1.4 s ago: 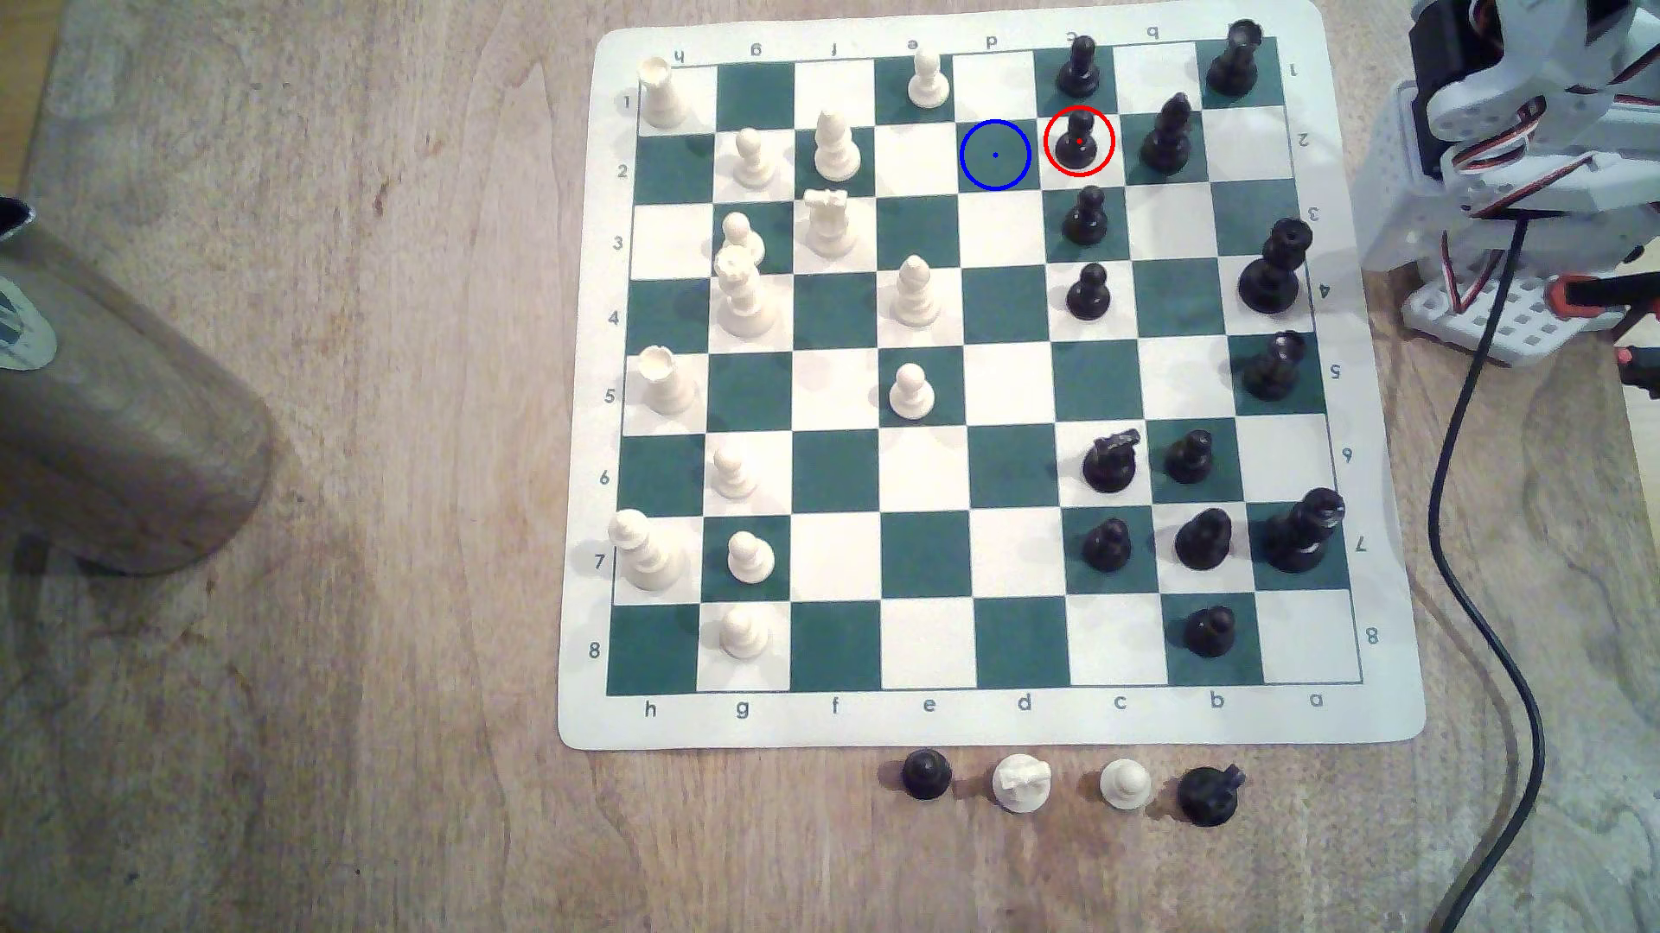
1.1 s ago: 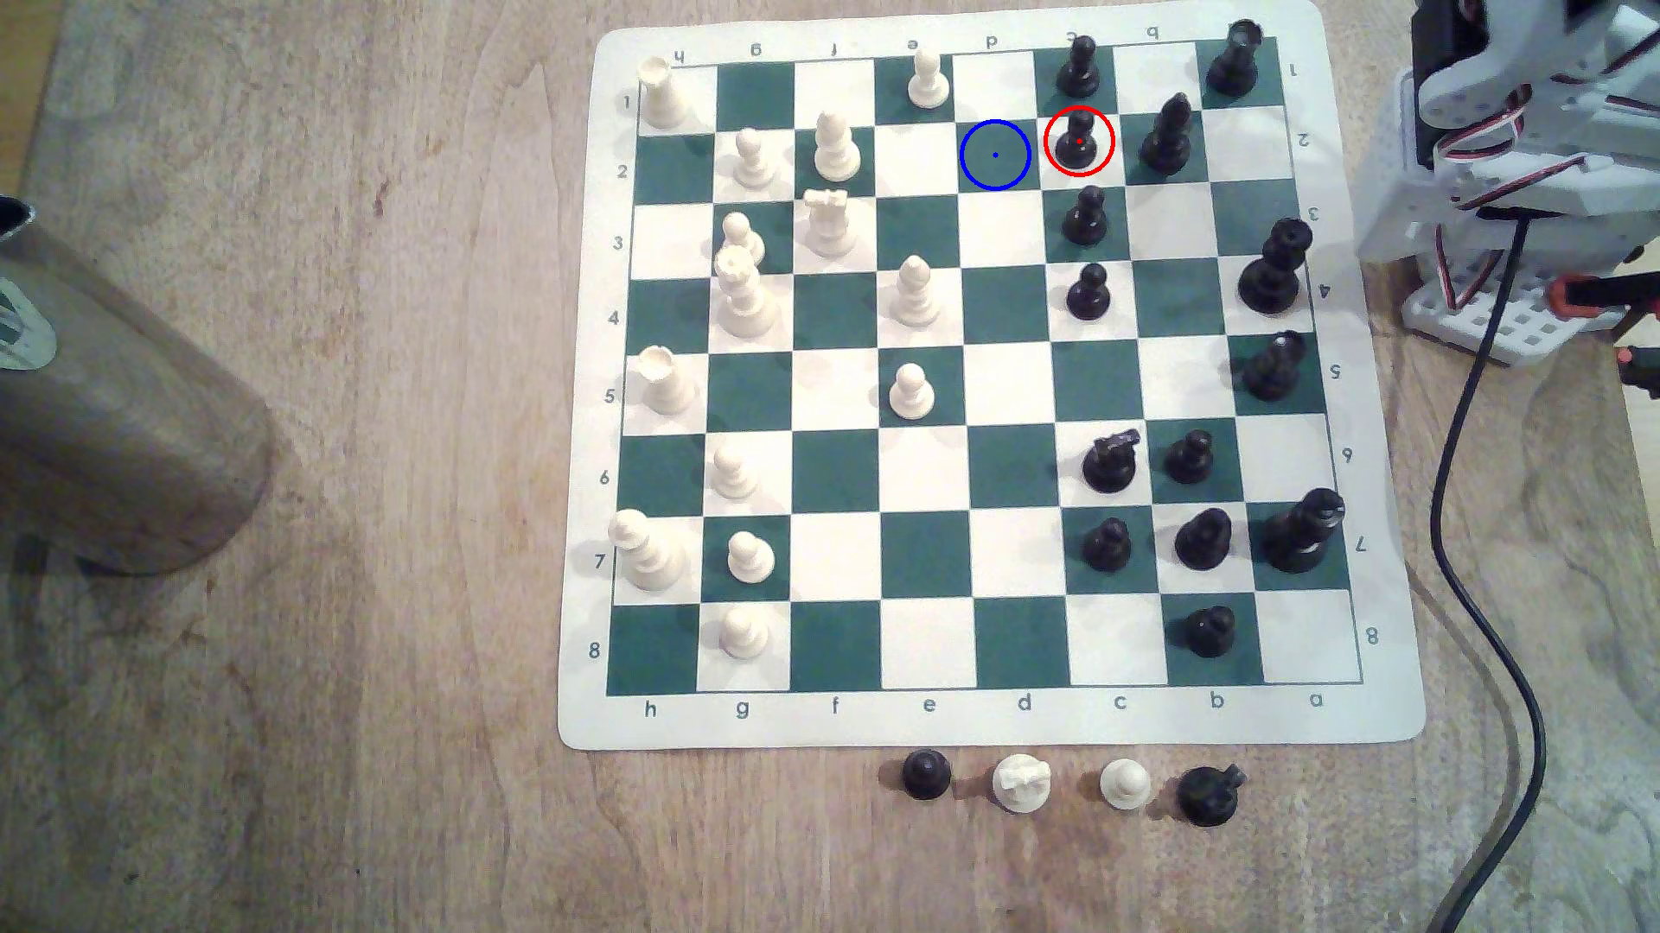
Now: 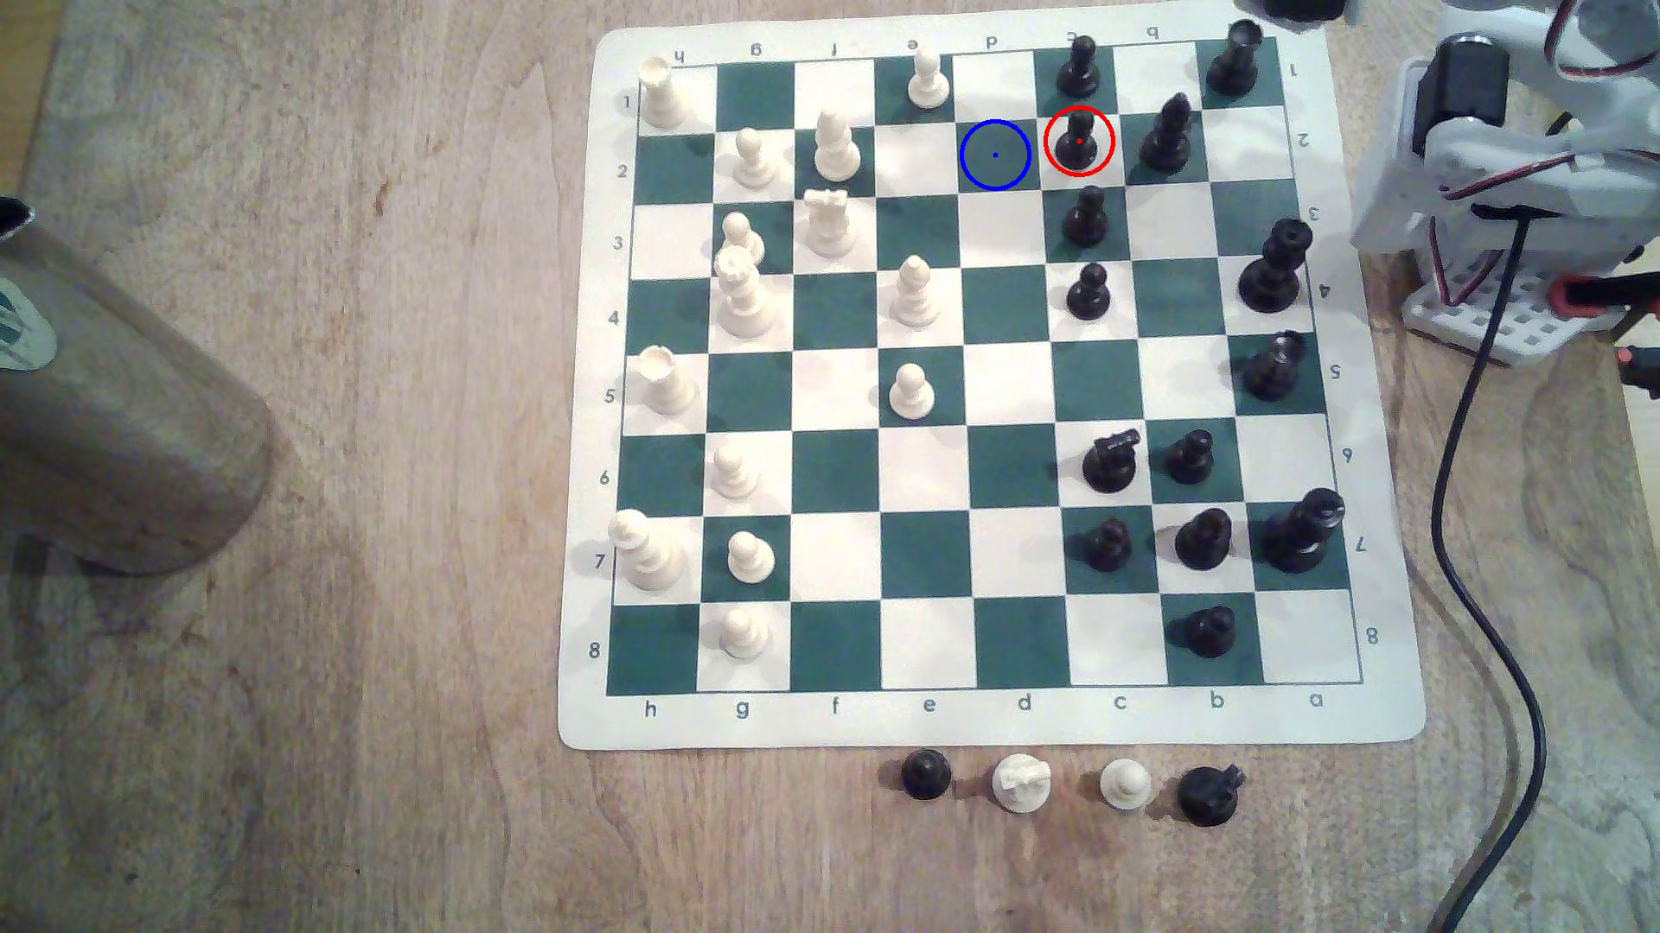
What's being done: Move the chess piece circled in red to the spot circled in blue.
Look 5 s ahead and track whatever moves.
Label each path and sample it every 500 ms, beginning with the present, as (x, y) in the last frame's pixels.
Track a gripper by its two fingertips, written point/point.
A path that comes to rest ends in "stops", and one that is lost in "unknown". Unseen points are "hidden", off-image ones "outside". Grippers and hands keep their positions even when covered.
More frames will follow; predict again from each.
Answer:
black pawn: (1076, 143) (1076, 143) (1076, 143) (1076, 143) (1076, 143) (1076, 143) (1077, 138) (1079, 116) (1040, 91) (1004, 122) (999, 153)
gripper: outside (1076, 11)/(1066, 33) (1100, 66)/(1086, 86) (1068, 89)/(1050, 116) (1063, 115)/(1045, 142) (1055, 118)/(1038, 145) (1055, 117)/(1048, 128) (1062, 94)/(1055, 105) (1028, 70)/(1022, 81) (989, 100)/(983, 111) (983, 125)/(978, 136)

